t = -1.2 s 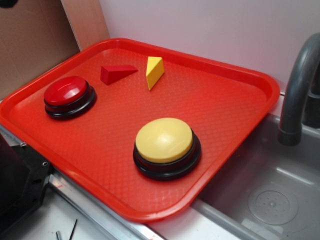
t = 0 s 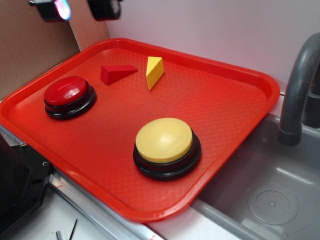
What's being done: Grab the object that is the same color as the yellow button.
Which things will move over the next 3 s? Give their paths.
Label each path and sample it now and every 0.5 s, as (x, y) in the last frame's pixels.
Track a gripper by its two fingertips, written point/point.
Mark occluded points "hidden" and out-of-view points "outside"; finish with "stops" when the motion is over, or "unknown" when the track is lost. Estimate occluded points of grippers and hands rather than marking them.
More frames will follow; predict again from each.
yellow wedge block: (154, 71) (154, 71) (154, 71) (154, 71) (152, 71) (144, 64) (136, 47)
robot's right gripper: (63, 21)/(103, 19) (114, 41)/(151, 35) (133, 63)/(168, 60) (139, 73)/(171, 68) (145, 73)/(165, 69) (141, 67)/(160, 64) (122, 36)/(142, 31)

